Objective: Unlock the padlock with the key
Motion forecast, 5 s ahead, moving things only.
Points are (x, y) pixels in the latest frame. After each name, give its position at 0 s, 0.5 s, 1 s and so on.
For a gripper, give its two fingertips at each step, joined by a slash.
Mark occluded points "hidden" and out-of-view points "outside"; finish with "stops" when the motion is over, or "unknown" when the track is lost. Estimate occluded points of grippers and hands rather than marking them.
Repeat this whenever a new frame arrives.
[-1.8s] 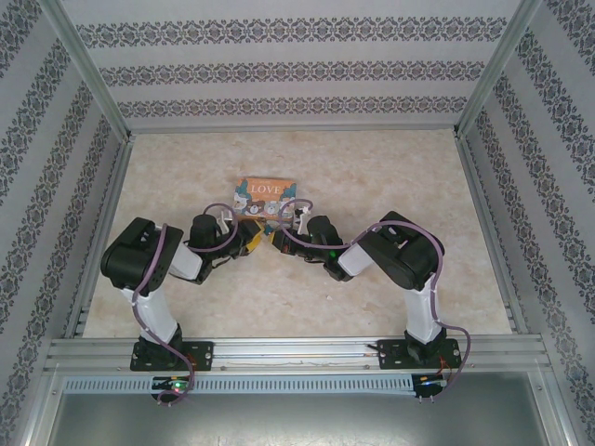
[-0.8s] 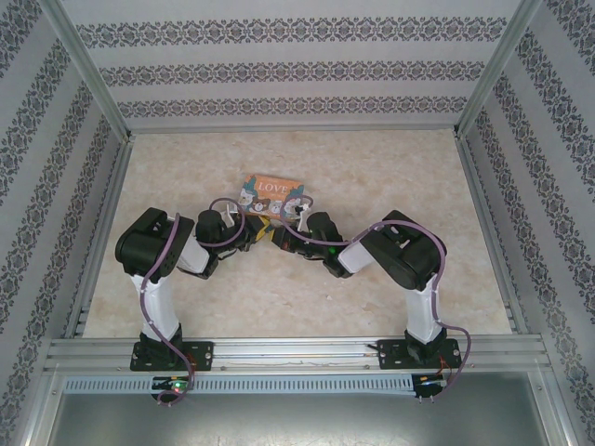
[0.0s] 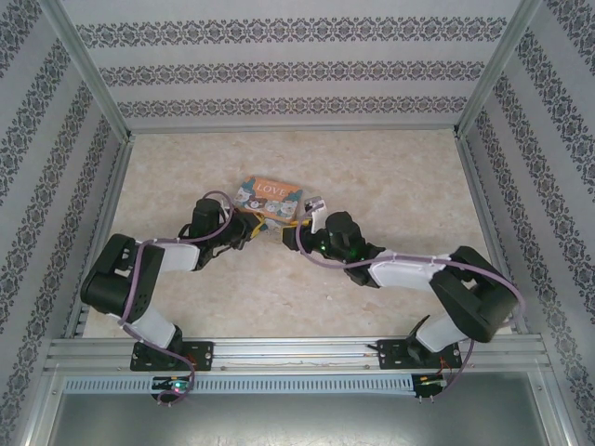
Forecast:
orange LOVE tin box: (269, 203) (265, 206) (263, 210) (261, 211) (261, 211) (261, 211) (261, 211) (259, 209) (259, 209) (262, 212) (265, 214)
small blue padlock: (264, 228) (259, 230) (256, 232) (254, 233) (254, 233) (254, 233) (253, 233) (252, 231) (253, 231) (261, 235) (269, 238)
robot's left gripper: (261, 223)/(262, 222) (257, 226)/(258, 224) (255, 233)/(255, 231) (254, 233)/(254, 232) (254, 233)/(254, 232) (254, 233)/(254, 232) (253, 232)/(254, 230) (252, 229)/(253, 228) (252, 230)/(253, 228) (253, 236)/(254, 233) (243, 233)/(252, 218)
robot's right gripper: (282, 229)/(291, 226) (282, 244)/(291, 228) (274, 242)/(279, 224) (267, 243)/(267, 230) (264, 242)/(264, 234) (262, 242)/(262, 236) (261, 238)/(261, 237) (260, 235)/(260, 235) (260, 236)/(260, 236) (262, 242)/(262, 242) (271, 249)/(271, 249)

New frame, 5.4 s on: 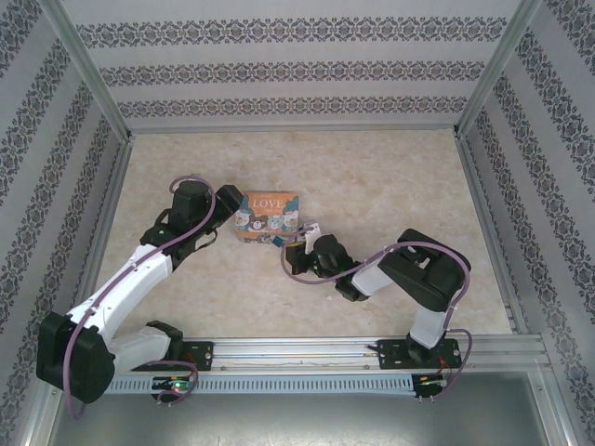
small silver key: (285, 245) (281, 249) (277, 251) (273, 252) (270, 250) stops
robot's left gripper: (223, 209)/(238, 195) (214, 207)/(240, 198) (211, 206)/(240, 197) (222, 214)/(243, 205) (235, 225)/(248, 217) (235, 236)/(248, 226) (232, 212)/(245, 204) (250, 201)/(259, 195) (253, 207)/(261, 202) stops
robot's right gripper: (286, 247)/(286, 247) (286, 248)/(286, 248) (288, 246)/(295, 245) (277, 240)/(294, 238) (274, 228)/(292, 226) (274, 216)/(292, 213) (285, 222)/(301, 220) (278, 231)/(290, 231) (271, 230)/(281, 230) (266, 229)/(275, 230) (266, 232)/(272, 233)

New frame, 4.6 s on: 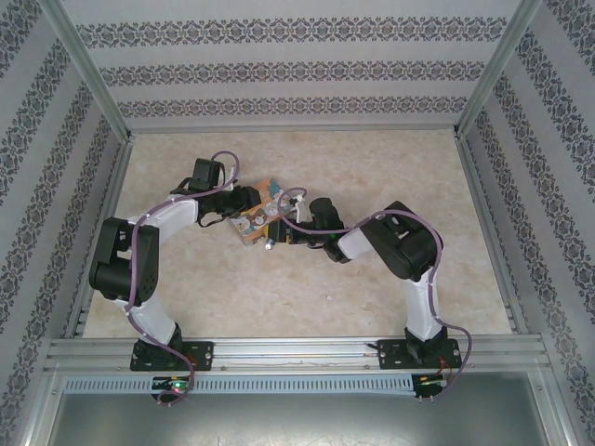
small blue padlock: (271, 238) (270, 239) (270, 240) (271, 240) (271, 236) (275, 228) (287, 223) (300, 228) (314, 239) (327, 256) (336, 274)
small silver key: (268, 246) (267, 247) (267, 248) (269, 248) (268, 243) (270, 233) (281, 229) (295, 235) (311, 248) (327, 266) (336, 285)
robot's left gripper: (254, 207)/(262, 202) (254, 207)/(262, 202) (254, 207)/(262, 202) (254, 207)/(261, 203) (254, 206)/(261, 202) (254, 206)/(261, 202) (252, 203)/(262, 197) (228, 196)/(247, 194) (199, 209)/(230, 218) (200, 225)/(229, 242) (197, 233)/(227, 250)
robot's right gripper: (265, 230)/(274, 230) (267, 233)/(272, 233) (271, 234)/(273, 234) (274, 234)/(274, 234) (276, 228)/(276, 228) (280, 221)/(280, 221) (292, 216)/(292, 216) (301, 215)/(301, 215) (314, 227)/(314, 227) (330, 248)/(330, 248) (338, 270)/(338, 270)

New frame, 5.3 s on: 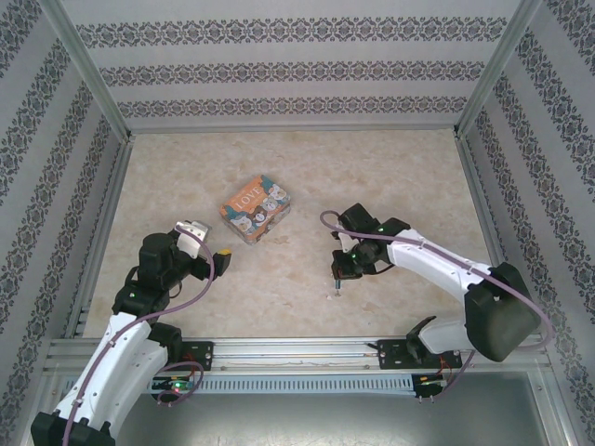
small blue padlock: (337, 282) (332, 283) (328, 283) (323, 283) stops
robot's left gripper: (196, 233)/(226, 250) (197, 234)/(226, 251) (197, 233)/(226, 251) (197, 234)/(227, 251) (196, 234)/(226, 251) (197, 233)/(226, 251) (195, 233)/(225, 251) (186, 232)/(218, 248) (181, 231)/(213, 246) stops
robot's right gripper: (337, 276)/(337, 276) (332, 277)/(332, 277) (324, 279)/(324, 279) (320, 277)/(320, 277) (319, 277)/(321, 277) (319, 276)/(325, 276) (320, 262)/(334, 260) (330, 235)/(354, 233) (361, 216)/(393, 217) (392, 221)/(427, 222) (390, 223)/(423, 223)

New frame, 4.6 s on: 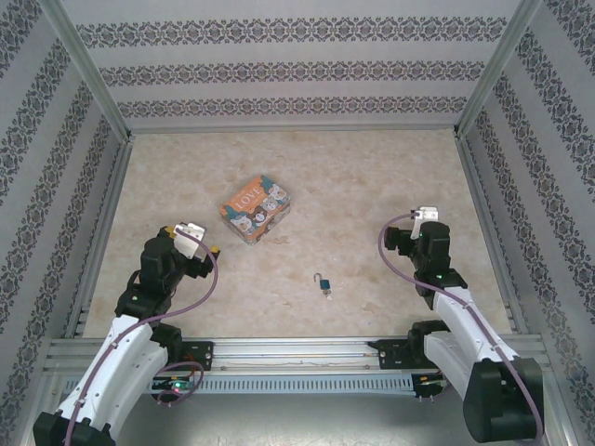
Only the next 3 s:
robot's left gripper: (179, 231)/(212, 246) (179, 230)/(212, 245) (180, 230)/(212, 245) (169, 223)/(205, 226) (169, 227)/(203, 228) (174, 219)/(206, 219) (172, 203)/(204, 202)
robot's right gripper: (394, 226)/(428, 228) (388, 219)/(421, 219) (378, 210)/(408, 208) (382, 201)/(412, 200) stops

